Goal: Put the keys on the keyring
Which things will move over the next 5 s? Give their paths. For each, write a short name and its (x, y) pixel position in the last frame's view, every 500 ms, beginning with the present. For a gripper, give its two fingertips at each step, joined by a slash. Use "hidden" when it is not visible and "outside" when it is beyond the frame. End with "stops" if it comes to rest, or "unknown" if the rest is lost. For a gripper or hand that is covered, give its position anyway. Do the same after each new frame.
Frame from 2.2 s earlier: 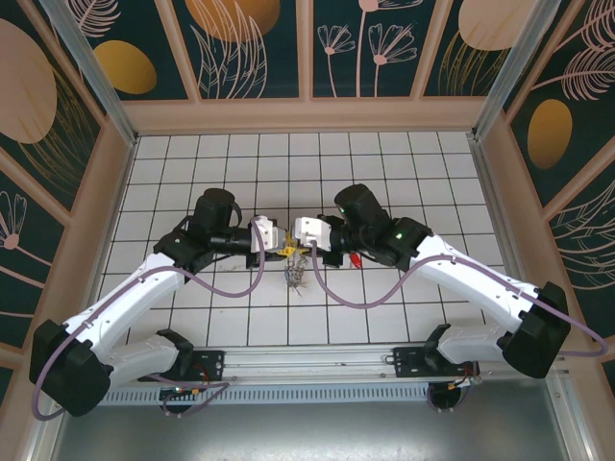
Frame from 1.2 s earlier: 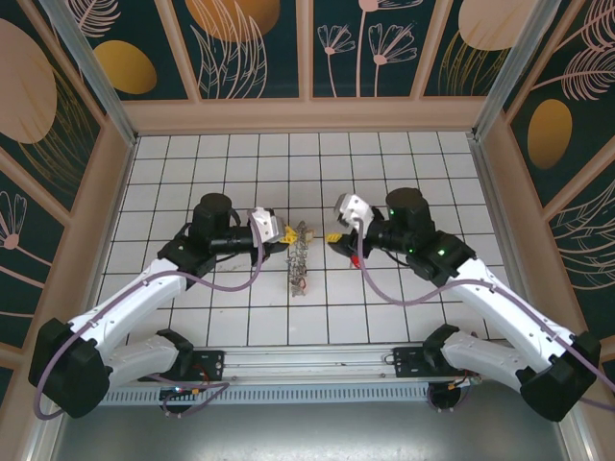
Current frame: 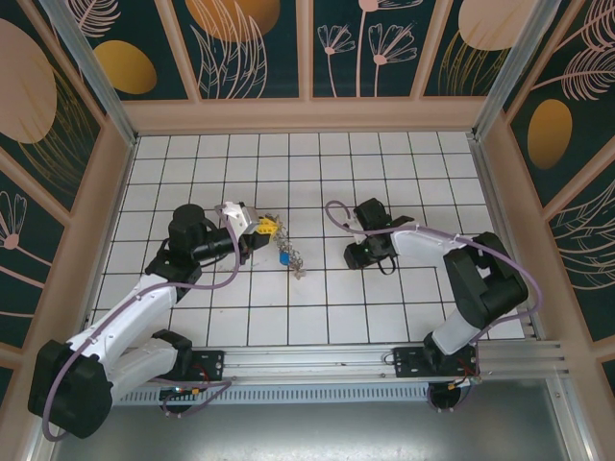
large metal keyring with keys: (285, 245) (285, 254) (286, 252) (287, 250) (288, 248) (290, 246) (292, 245) (293, 244) (293, 245) (294, 247) (297, 250)
key with red tag: hidden (348, 258) hidden hidden hidden hidden hidden (296, 231) (295, 229) (294, 230) hidden
robot's left gripper: (276, 227)/(277, 227) (277, 232)/(277, 233) (275, 232)/(276, 233) (280, 232)/(280, 232) (284, 232)/(284, 232) (285, 228)/(286, 228) (288, 226)/(288, 226) stops
robot's right gripper: (351, 261)/(360, 257) (351, 249)/(351, 249) (334, 231)/(334, 231) (301, 238)/(301, 237) (288, 230)/(288, 229) (290, 225)/(290, 225) (292, 222)/(293, 221) (296, 218)/(296, 218) (297, 219)/(297, 219) (297, 224)/(302, 222) (306, 219)/(312, 210)

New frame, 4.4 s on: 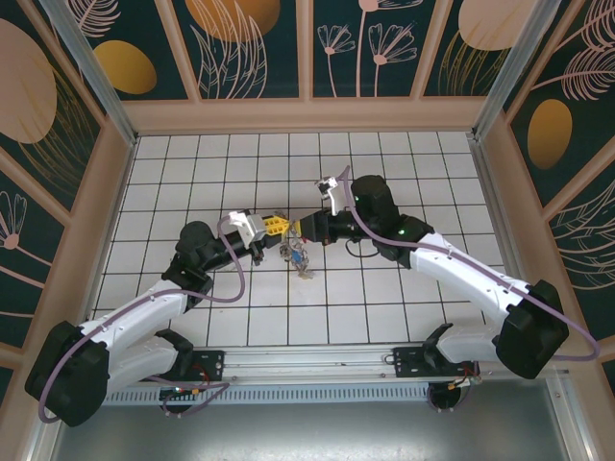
large metal keyring with keys: (293, 246) (296, 250) (300, 253) (301, 256) (301, 257) (299, 258) (300, 262) (305, 264) stops
robot's left gripper: (288, 224)/(288, 224) (289, 223)/(290, 223) (293, 228)/(294, 229) (296, 233)/(296, 234) (297, 235)/(298, 236) (300, 229)/(301, 237) (296, 239)/(296, 241) stops
robot's right gripper: (296, 225)/(300, 224) (306, 219)/(312, 212) (306, 232)/(310, 216) (305, 239)/(306, 230) (303, 236)/(303, 236) (305, 238)/(305, 238) (304, 241)/(304, 240) (306, 247)/(307, 241) (310, 245)/(311, 237) (311, 241)/(311, 241) (307, 243)/(307, 237)

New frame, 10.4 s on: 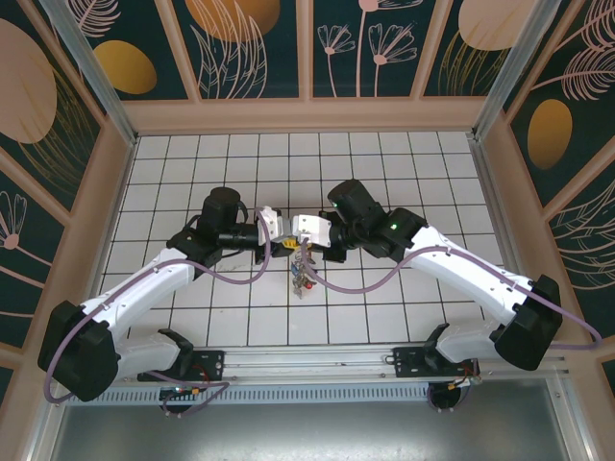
key with red tag: (307, 249) (308, 249) (309, 248) (312, 242) (314, 237) (314, 238) (313, 239) (314, 242) (316, 246) (317, 249) (319, 251)
robot's right gripper: (307, 242)/(307, 242) (307, 242)/(307, 242) (306, 240)/(306, 240) (305, 240)/(305, 240) (316, 238)/(317, 226) (310, 247)/(311, 236) stops

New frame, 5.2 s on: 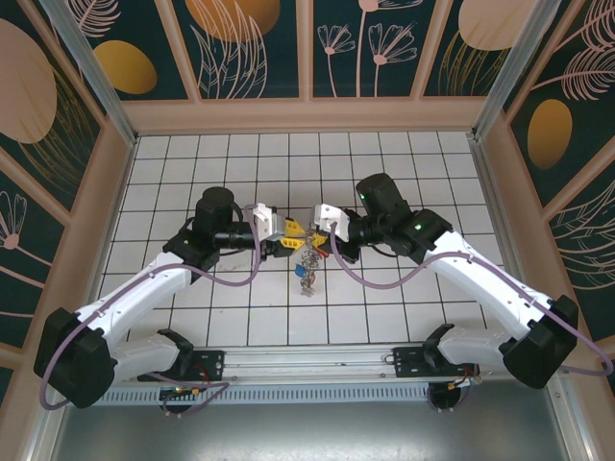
robot's left gripper: (304, 233)/(304, 243) (309, 235)/(308, 246) (310, 241)/(310, 242) (311, 237)/(311, 238) (307, 235)/(307, 236) (309, 226)/(310, 235) (308, 230)/(309, 241) (308, 233)/(308, 237) (312, 227)/(312, 228) stops
robot's right gripper: (314, 242)/(314, 242) (313, 243)/(313, 243) (313, 244)/(313, 244) (316, 242)/(317, 235) (311, 238)/(311, 234) (315, 233)/(315, 232) (317, 234)/(317, 234) (312, 235)/(312, 235) (317, 234)/(319, 226) stops

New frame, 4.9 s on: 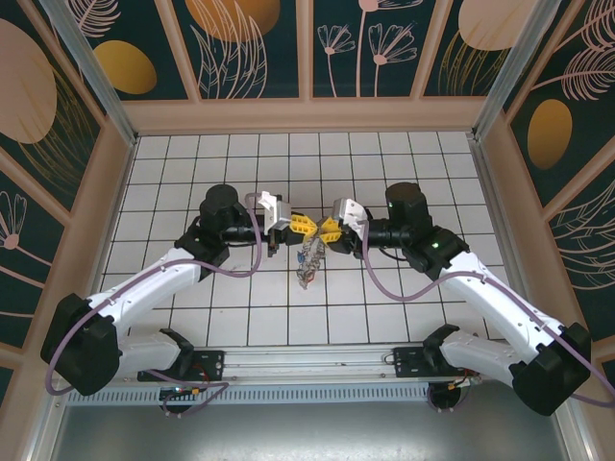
robot's left gripper: (315, 228)/(315, 229) (313, 222)/(313, 223) (313, 218)/(313, 219) (312, 219)/(313, 220) (313, 222)/(313, 223) (314, 226)/(314, 227) (313, 228)/(313, 229) (308, 217)/(311, 229) (308, 231)/(309, 244) (295, 217)/(298, 234) (307, 229)/(309, 244)
robot's right gripper: (321, 237)/(323, 229) (320, 228)/(320, 228) (316, 227)/(316, 226) (314, 232)/(316, 225) (313, 236)/(314, 228) (317, 236)/(317, 230) (317, 232)/(317, 232) (318, 235)/(318, 235) (316, 241)/(316, 241) (315, 235)/(316, 235) (315, 233)/(315, 233)

